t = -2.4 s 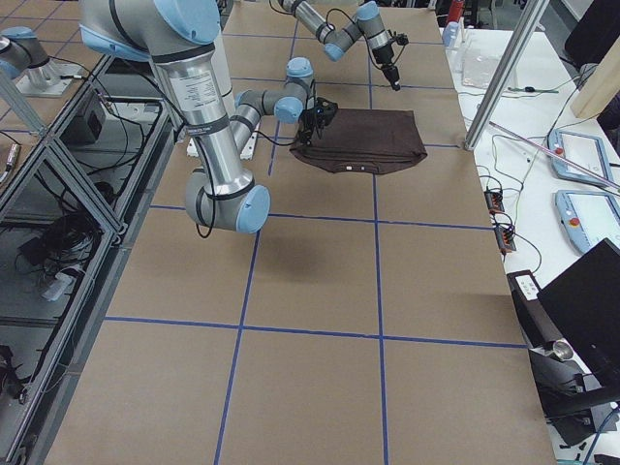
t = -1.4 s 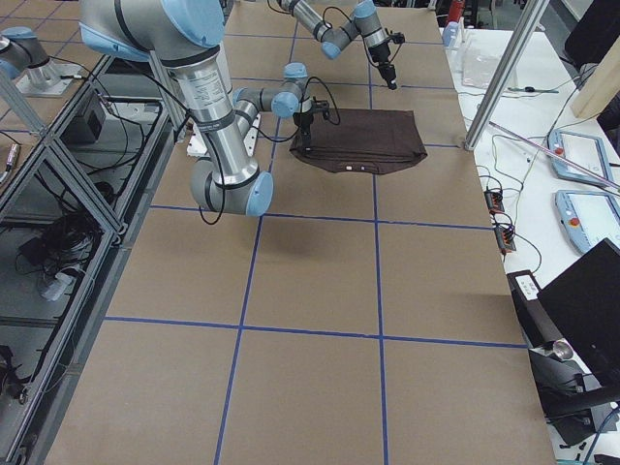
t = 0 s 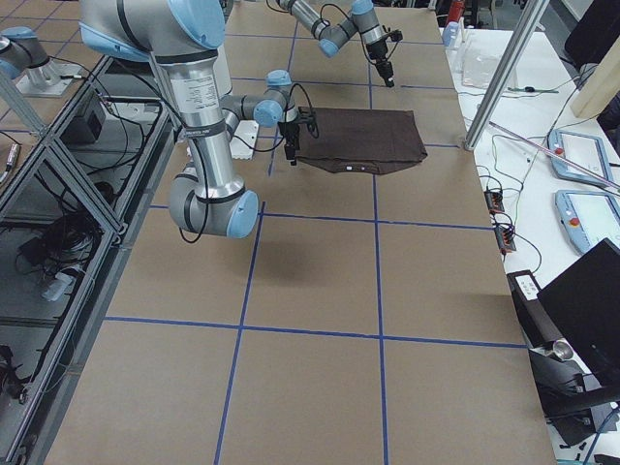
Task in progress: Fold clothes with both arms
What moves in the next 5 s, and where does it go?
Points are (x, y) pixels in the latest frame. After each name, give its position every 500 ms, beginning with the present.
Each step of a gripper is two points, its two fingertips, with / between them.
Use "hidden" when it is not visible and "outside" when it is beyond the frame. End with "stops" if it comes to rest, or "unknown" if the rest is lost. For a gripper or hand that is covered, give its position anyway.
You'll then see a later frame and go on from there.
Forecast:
dark brown shirt: (359, 139) (359, 139) (359, 139) (359, 139) (359, 139) (356, 140) (351, 142) (347, 142) stops
robot's left gripper: (389, 87)/(392, 88) (388, 87)/(391, 88) (387, 88)/(390, 88) (387, 88)/(390, 88) (387, 87)/(390, 88) (374, 88)/(377, 88) (319, 100)/(323, 100) (292, 107)/(297, 109) (287, 109)/(292, 112) (289, 110)/(291, 111) (289, 105)/(289, 105)
robot's right gripper: (298, 149)/(293, 164) (306, 145)/(295, 156) (307, 149)/(298, 157) (306, 151)/(297, 159) (302, 154)/(301, 155) (300, 150)/(299, 151) (288, 149)/(288, 150) stops

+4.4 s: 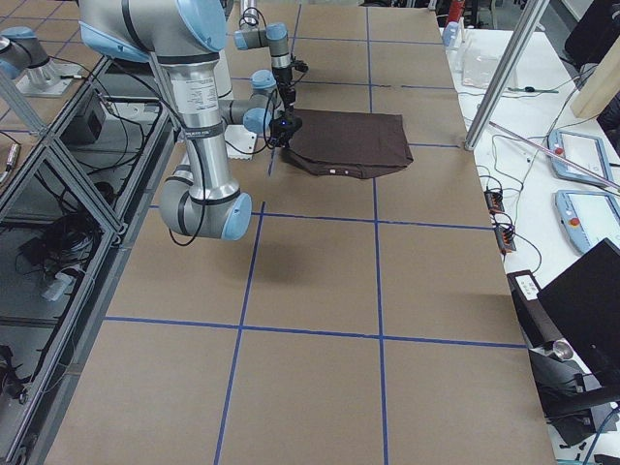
dark brown shirt: (347, 142) (344, 142) (341, 141) (348, 141) (359, 142) (369, 142) (373, 142) stops
robot's left gripper: (288, 110)/(292, 112) (290, 108)/(290, 108) (283, 99)/(283, 99) (307, 88)/(307, 88) (343, 86)/(343, 86) (391, 97)/(391, 97) (406, 86)/(412, 89) (388, 66)/(391, 73) (377, 24)/(372, 32) outside/(375, 2) outside
robot's right gripper: (287, 149)/(286, 150) (287, 149)/(286, 150) (284, 145)/(283, 145) (316, 131)/(316, 131) (348, 130)/(347, 130) (388, 141)/(387, 142) (428, 142)/(420, 154) (425, 181)/(416, 203) (406, 268)/(407, 298) (362, 277)/(362, 310) (348, 272)/(350, 304)

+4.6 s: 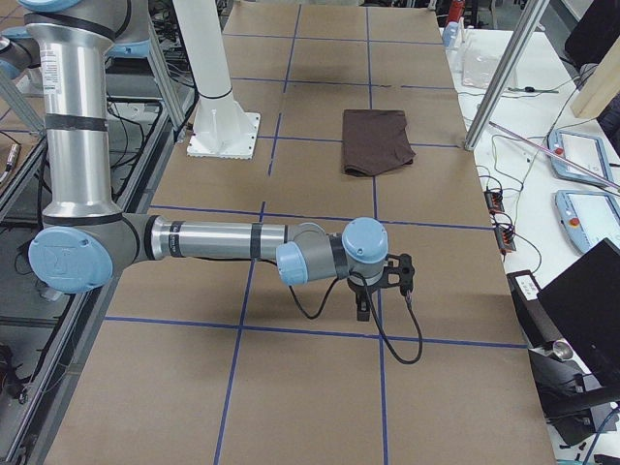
robot's right gripper: (357, 268)/(356, 301) (346, 278)/(348, 309) (342, 282)/(345, 314) (345, 278)/(348, 310) (349, 277)/(351, 309) (349, 280)/(351, 312) (351, 274)/(353, 307) (351, 272)/(354, 305) (354, 268)/(358, 300) stops

